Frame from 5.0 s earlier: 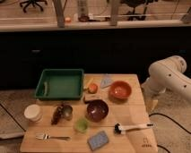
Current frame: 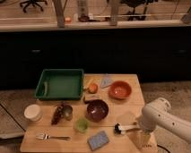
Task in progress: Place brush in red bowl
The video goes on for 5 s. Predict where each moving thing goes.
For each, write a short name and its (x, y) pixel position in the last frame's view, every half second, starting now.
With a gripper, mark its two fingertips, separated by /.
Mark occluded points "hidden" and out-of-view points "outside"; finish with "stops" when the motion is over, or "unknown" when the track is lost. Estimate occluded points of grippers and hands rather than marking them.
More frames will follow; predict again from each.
white dish brush with black bristles: (131, 128) (132, 124) (132, 121) (132, 117) (132, 114) (132, 111) (133, 107) (133, 104) (133, 100) (133, 97) (133, 93)
robot's right gripper: (143, 144)/(138, 122) (143, 144)/(137, 123) (141, 139)/(138, 129) (141, 135)/(140, 133) (144, 130)/(144, 129) (145, 124)/(144, 123) (143, 118)/(143, 117) (140, 111)/(140, 110) (138, 105)/(137, 104) (137, 99)/(136, 98) (138, 96)/(137, 94)

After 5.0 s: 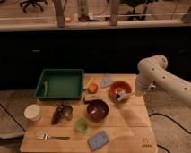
white dish brush with black bristles: (133, 93) (133, 92) (133, 91) (132, 90) (132, 88) (132, 87) (131, 86) (131, 85) (131, 83) (130, 82) (130, 81)
red bowl: (120, 90) (121, 89) (121, 88) (121, 86) (121, 85) (121, 84) (122, 83) (122, 81) (122, 80) (122, 79) (123, 77)
robot's right gripper: (138, 96)/(137, 94) (138, 94)/(138, 93) (138, 92)/(138, 91) (137, 90)/(137, 89) (137, 88)/(136, 87) (136, 87)/(136, 86) (136, 85)/(136, 84) (135, 85)/(135, 84) (135, 84)/(135, 83) stops

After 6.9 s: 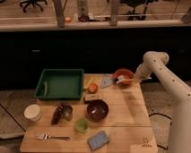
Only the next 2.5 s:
white dish brush with black bristles: (130, 80) (128, 78) (126, 75) (125, 73) (122, 75) (119, 79)
robot's right gripper: (135, 82)/(135, 81) (132, 80)/(132, 79) (130, 77)/(130, 76) (129, 78)/(129, 73) (129, 81)/(128, 67) (128, 82)/(128, 67)

